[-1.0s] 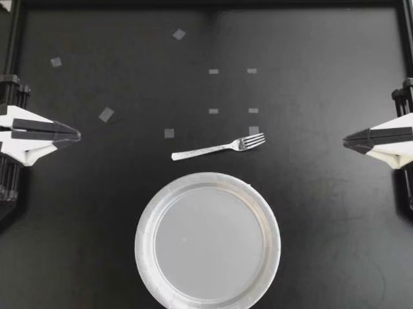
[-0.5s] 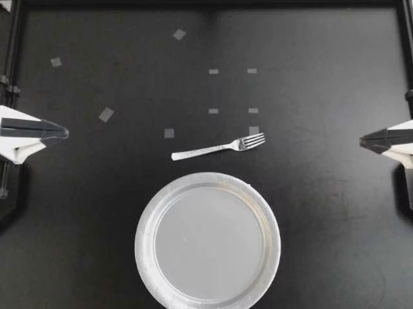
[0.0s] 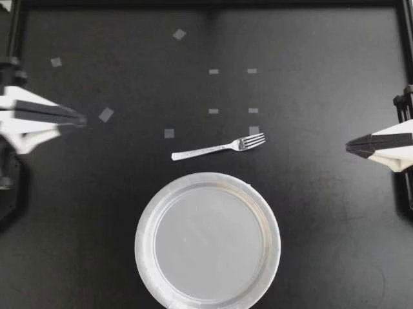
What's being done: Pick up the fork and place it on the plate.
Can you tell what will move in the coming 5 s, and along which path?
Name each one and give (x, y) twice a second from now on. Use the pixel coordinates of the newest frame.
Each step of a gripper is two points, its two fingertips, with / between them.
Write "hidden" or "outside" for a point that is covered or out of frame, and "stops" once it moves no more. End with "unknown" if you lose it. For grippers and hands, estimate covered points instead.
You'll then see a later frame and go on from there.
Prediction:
silver fork: (220, 147) (220, 147) (220, 147) (220, 147) (220, 147) (220, 147) (220, 147) (220, 147) (223, 144) (240, 118) (258, 92)
robot's left gripper: (71, 118)/(71, 119) (117, 128)/(117, 139) (153, 100)/(158, 141) (181, 96)/(187, 129) (218, 123)/(220, 153) (227, 129)/(229, 159) (225, 132)/(227, 160) (226, 137)/(227, 152) (223, 144)/(223, 149) (242, 139)/(242, 144) (279, 89)/(280, 96)
robot's right gripper: (357, 143)/(357, 143) (358, 145)/(358, 145) (357, 145)/(357, 145) (355, 147)/(355, 147) (354, 149)/(354, 149) (354, 150)/(354, 150) (353, 150)/(353, 150) (353, 150)/(353, 150) (354, 150)/(354, 150) (354, 147)/(354, 146) (347, 168)/(342, 112)

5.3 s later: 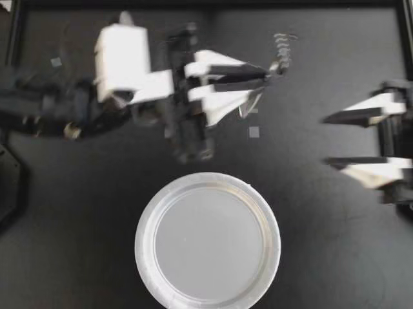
silver fork: (268, 77) (272, 100) (274, 110) (275, 117) (277, 124) (284, 160) (292, 196) (298, 208) (289, 212) (281, 209) (278, 209)
robot's left gripper: (255, 73)/(256, 81) (260, 98)/(261, 106) (265, 114)/(266, 123) (265, 115)/(266, 123) (266, 91)/(270, 159) (203, 102)/(206, 162) (175, 96)/(180, 153) (173, 98)/(178, 154) (170, 100)/(176, 155) (166, 99)/(172, 153) (166, 100)/(172, 153)
robot's right gripper: (332, 162)/(329, 111) (274, 159)/(273, 111) (266, 157)/(266, 112) (264, 146)/(263, 138) (266, 146)/(266, 138) (315, 161)/(314, 154) (331, 213)/(331, 207) (346, 223)/(346, 217) (338, 214)/(337, 208) (330, 207)/(330, 201) (325, 209)/(324, 201)

